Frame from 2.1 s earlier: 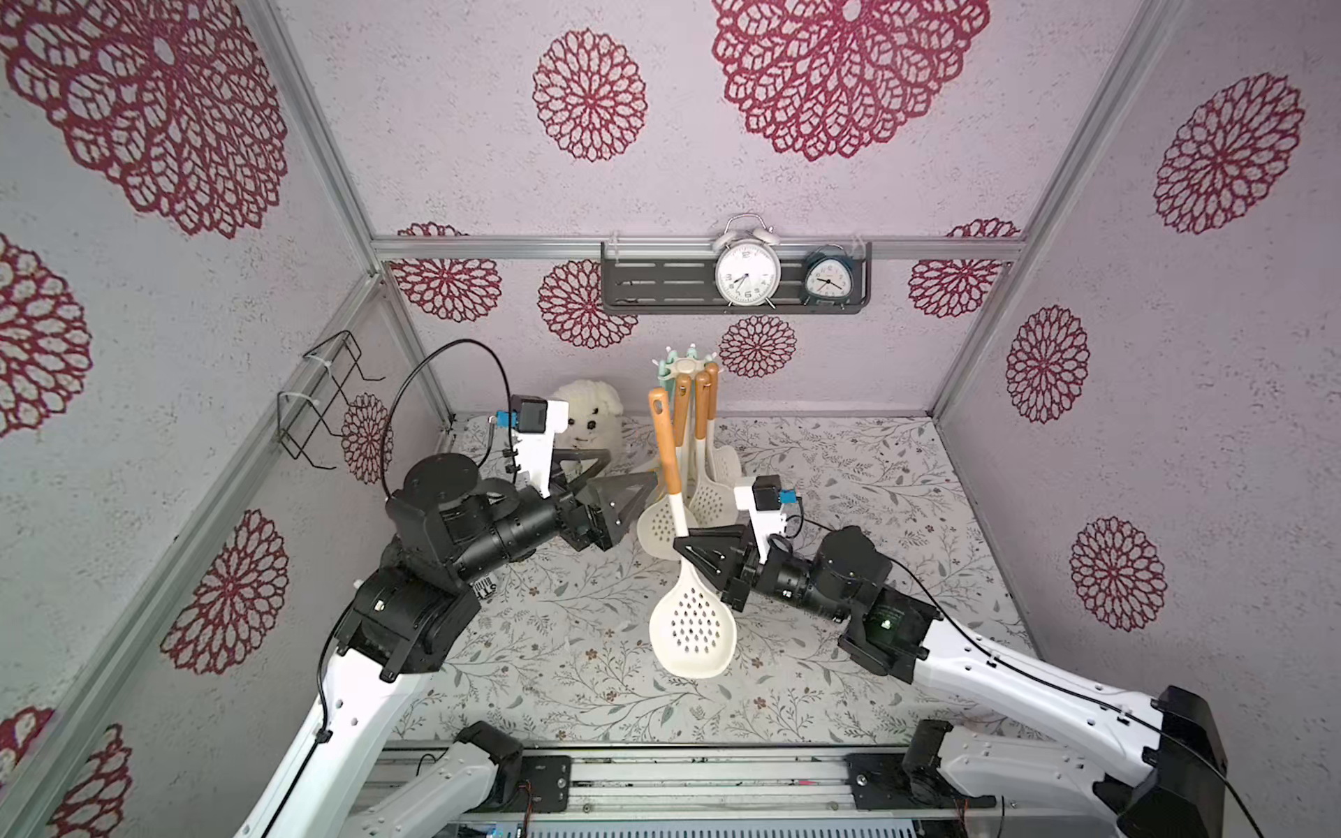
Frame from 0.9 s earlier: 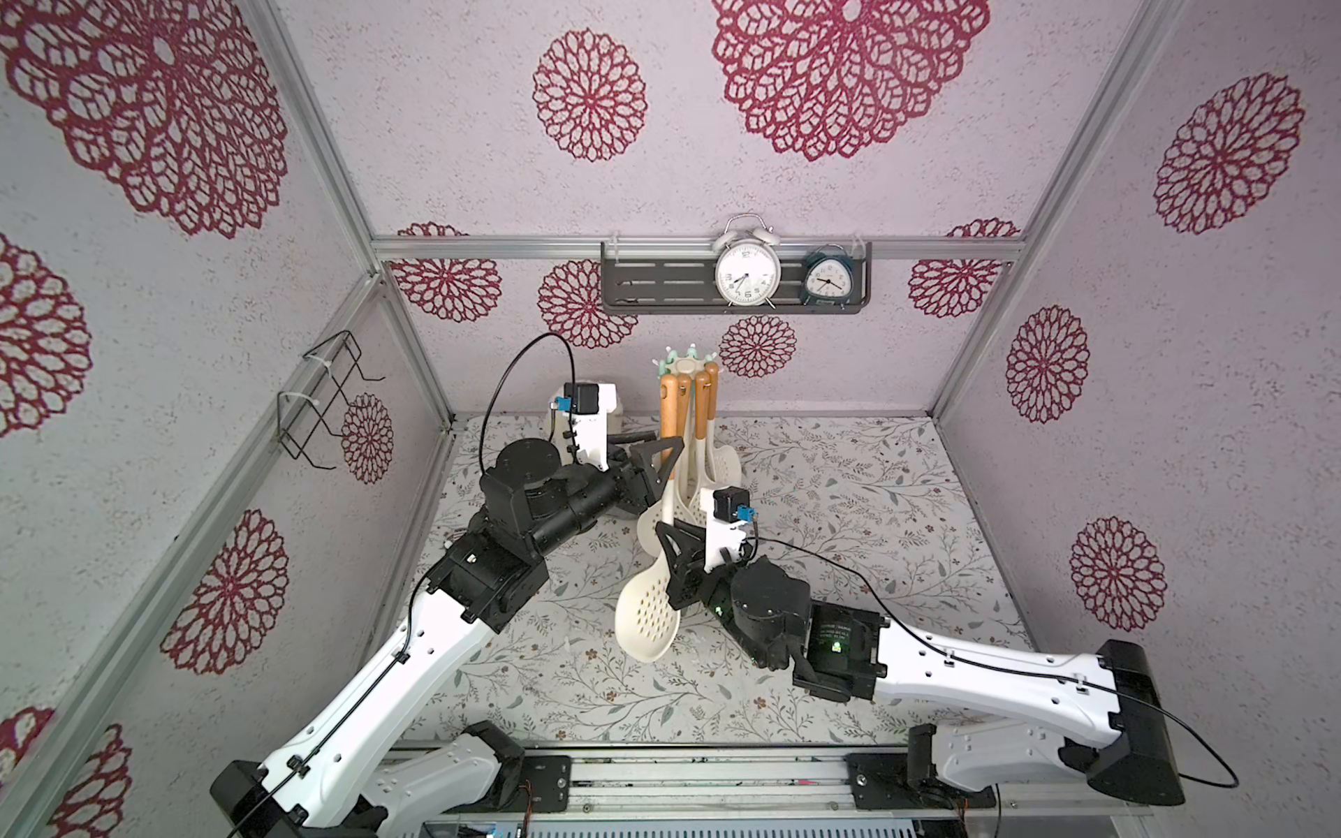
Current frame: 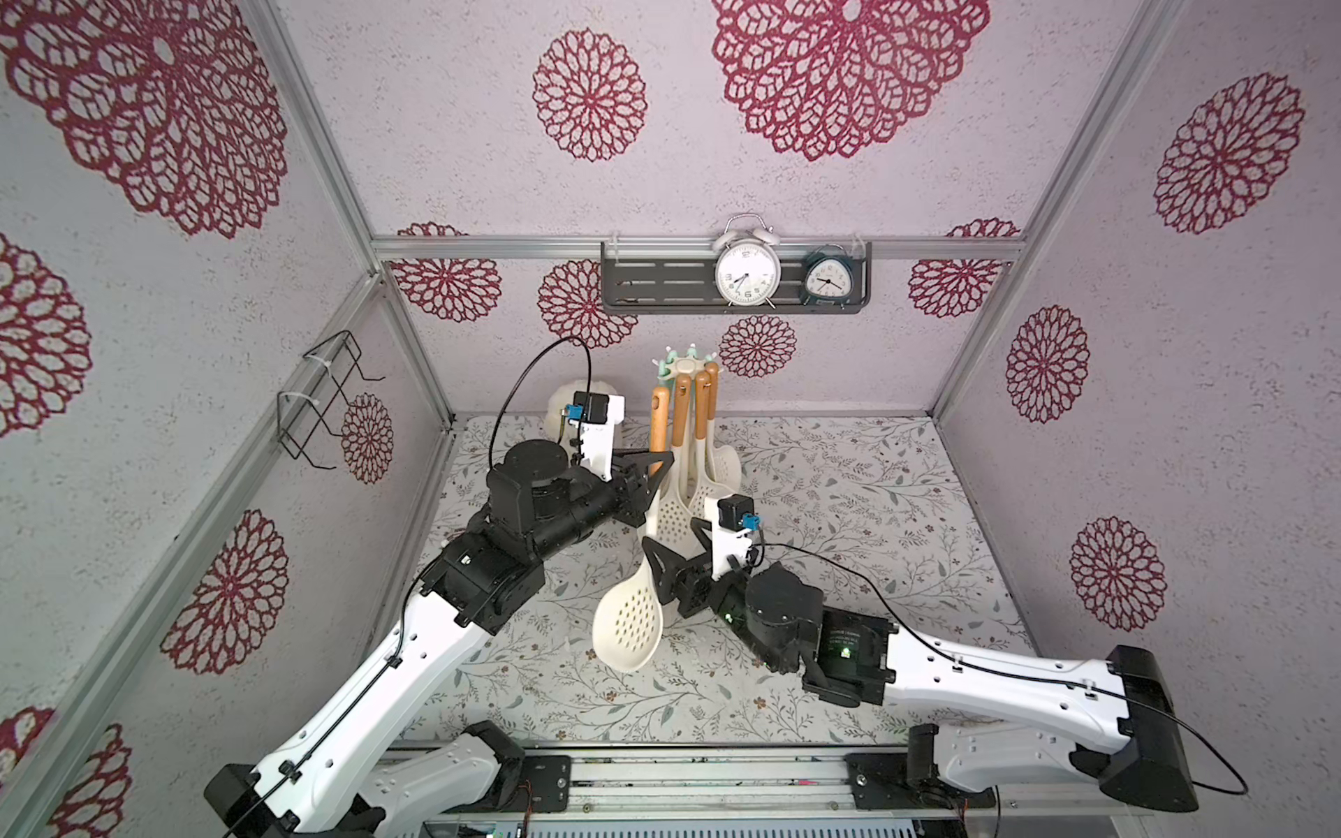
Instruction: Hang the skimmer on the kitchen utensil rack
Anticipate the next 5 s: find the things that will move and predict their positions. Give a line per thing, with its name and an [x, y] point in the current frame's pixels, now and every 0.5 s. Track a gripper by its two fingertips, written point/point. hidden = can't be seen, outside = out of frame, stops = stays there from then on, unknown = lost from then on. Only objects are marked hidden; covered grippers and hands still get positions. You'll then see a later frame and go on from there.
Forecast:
cream skimmer with wooden handle: [645, 551] [603, 576] [590, 558] [581, 528] [583, 506] [595, 502] [624, 504] [647, 515] [659, 536] [662, 546] [660, 548]
robot's left gripper: [659, 453]/[670, 456] [627, 481]/[639, 484] [618, 473]/[629, 476] [619, 449]/[631, 452] [632, 418]/[643, 422] [635, 425]/[645, 429] [651, 437]/[660, 441] [653, 422]/[674, 431] [643, 422]/[666, 431] [633, 459]/[655, 465] [620, 535]/[653, 538]
robot's right gripper: [645, 539]/[692, 521] [733, 540]/[778, 526] [782, 519]/[815, 515] [781, 499]/[799, 489] [783, 491]/[798, 478] [783, 492]/[798, 478] [783, 496]/[798, 483] [787, 500]/[802, 485] [793, 499]/[812, 486] [797, 504]/[817, 492] [743, 563]/[771, 552]

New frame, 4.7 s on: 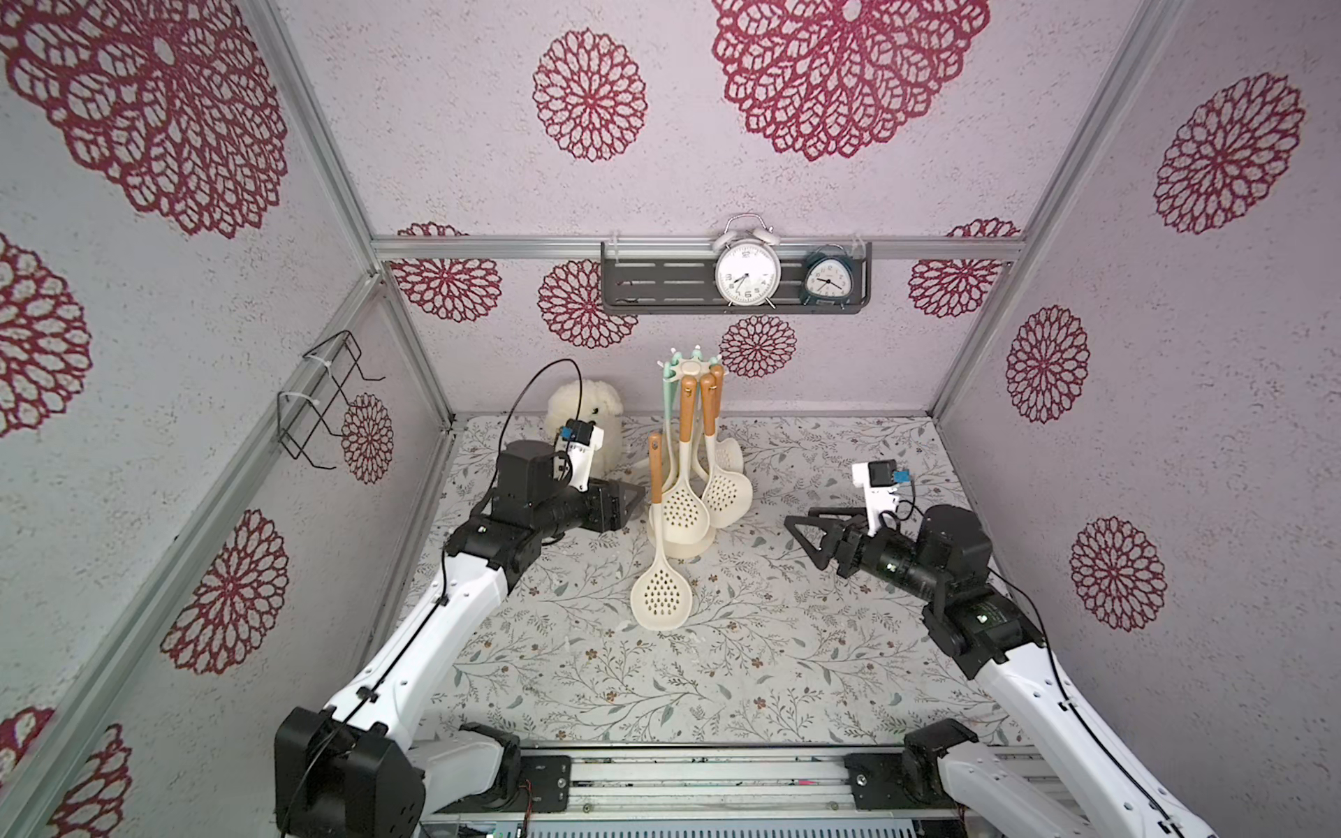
cream skimmer with wooden handle: [660, 547] [660, 549] [652, 550] [645, 551] [628, 553] [641, 575] [650, 587] [647, 593] [654, 593] [645, 581] [630, 576]
robot's left gripper: [613, 487]/[645, 493] [625, 540]/[658, 542] [636, 514]/[664, 515] [643, 513]/[652, 514] [621, 509]/[631, 512] [658, 531]/[666, 537] [670, 545]/[677, 552] [667, 542]/[680, 554] [662, 476]/[695, 501] [692, 491]/[707, 504] [682, 496]/[691, 503]
robot's right gripper: [785, 521]/[808, 513] [740, 568]/[770, 560] [750, 562]/[780, 555] [759, 562]/[789, 556] [750, 540]/[781, 527] [692, 489]/[707, 468] [668, 457]/[679, 446] [670, 456]/[675, 453] [700, 456]/[706, 456] [714, 453]/[720, 454] [733, 458]/[752, 459]

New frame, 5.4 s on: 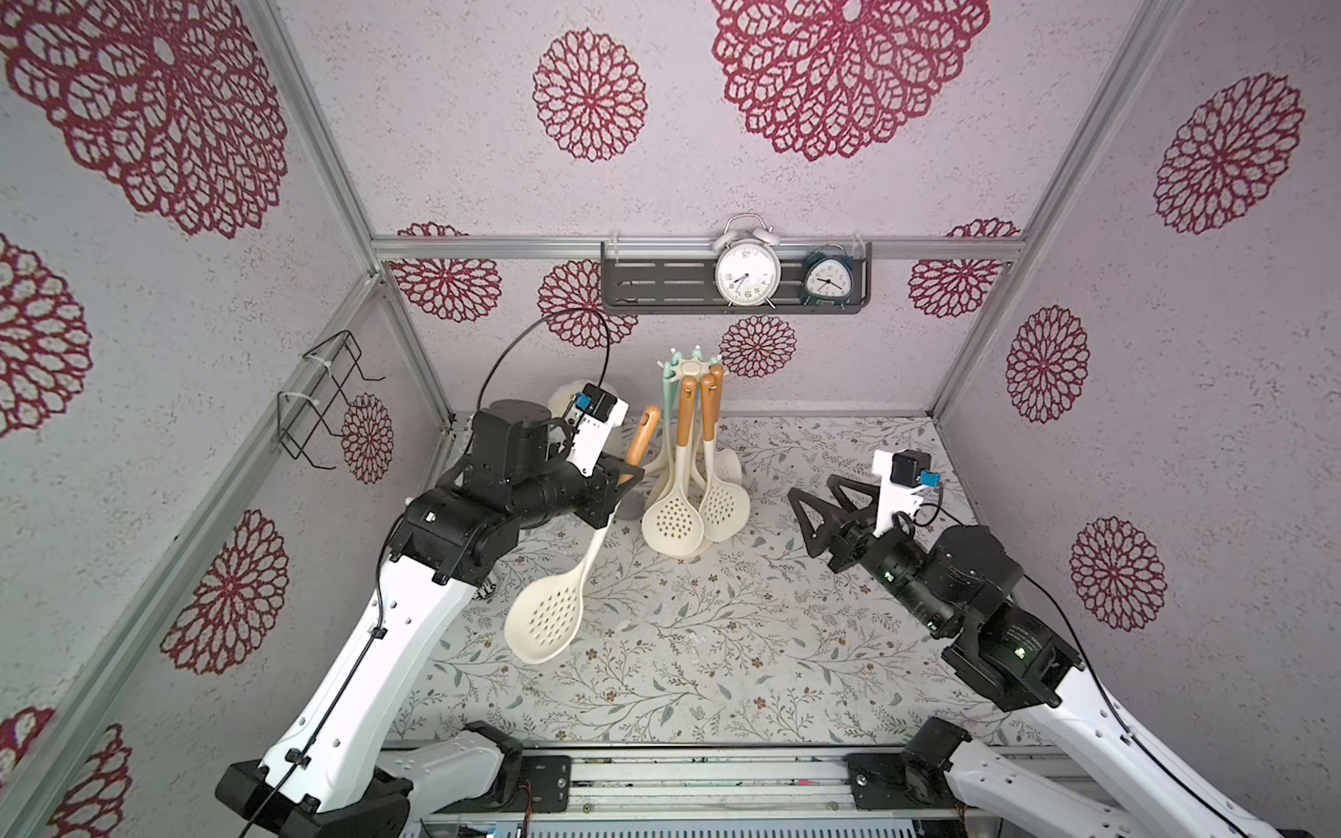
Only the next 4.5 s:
cream skimmer with wooden handle: [585, 551] [583, 511] [591, 496] [606, 493] [638, 491] [655, 478] stops
robot's left gripper: [631, 468]/[641, 474] [631, 429]/[640, 434] [641, 424]/[649, 429] [649, 427]/[656, 432] [666, 426]/[672, 430] [661, 432]/[676, 440] [620, 431]/[662, 450] [517, 533]/[575, 538] [496, 540]/[550, 541] [461, 513]/[514, 503]
robot's right gripper: [787, 492]/[824, 479] [785, 510]/[812, 496] [778, 509]/[796, 488] [780, 507]/[798, 487] [782, 508]/[800, 488] [786, 507]/[803, 488] [820, 492]/[866, 483] [849, 537]/[907, 546] [852, 538]/[907, 543] [857, 530]/[912, 533]

